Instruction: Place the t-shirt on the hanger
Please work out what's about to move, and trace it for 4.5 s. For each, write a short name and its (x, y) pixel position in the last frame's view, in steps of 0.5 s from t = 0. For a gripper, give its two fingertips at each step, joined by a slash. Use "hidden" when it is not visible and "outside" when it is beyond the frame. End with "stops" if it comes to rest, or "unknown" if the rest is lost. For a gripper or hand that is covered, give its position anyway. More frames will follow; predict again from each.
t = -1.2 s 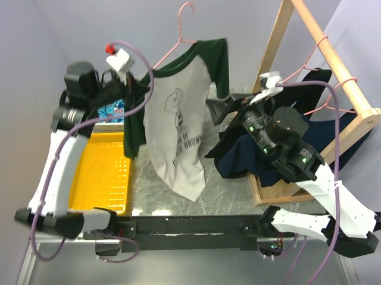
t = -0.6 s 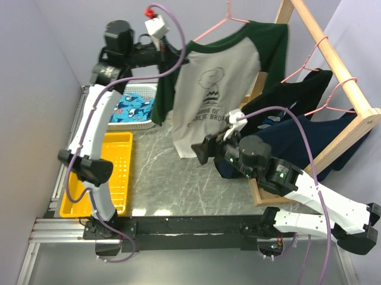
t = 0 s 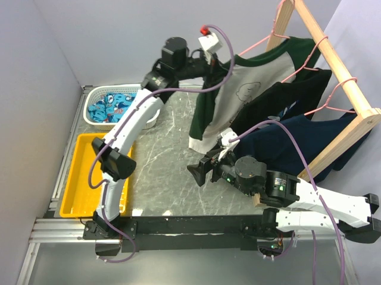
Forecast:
green and grey t-shirt: (245, 88) (259, 91) (264, 93) (266, 92) (267, 92) (267, 92) (264, 93) (262, 95) stops
pink wire hanger: (274, 39) (290, 42) (296, 45) (299, 47) (299, 48) (300, 48) (297, 50) stops
robot's left gripper: (231, 72)/(231, 73) (246, 76)/(247, 77) (253, 80)/(254, 81) (257, 83)/(257, 84) (258, 84)/(258, 84) (260, 84)/(260, 84) (257, 73)/(263, 81) (185, 49)/(204, 53) (151, 124)/(170, 120) (145, 156)/(163, 152)
robot's right gripper: (188, 165)/(206, 153) (194, 166)/(212, 154) (198, 167)/(217, 156) (200, 167)/(219, 156) (201, 166)/(220, 156) (203, 166)/(222, 156) (204, 165)/(224, 156) (199, 164)/(220, 153) (178, 167)/(198, 156) (172, 173)/(190, 165)

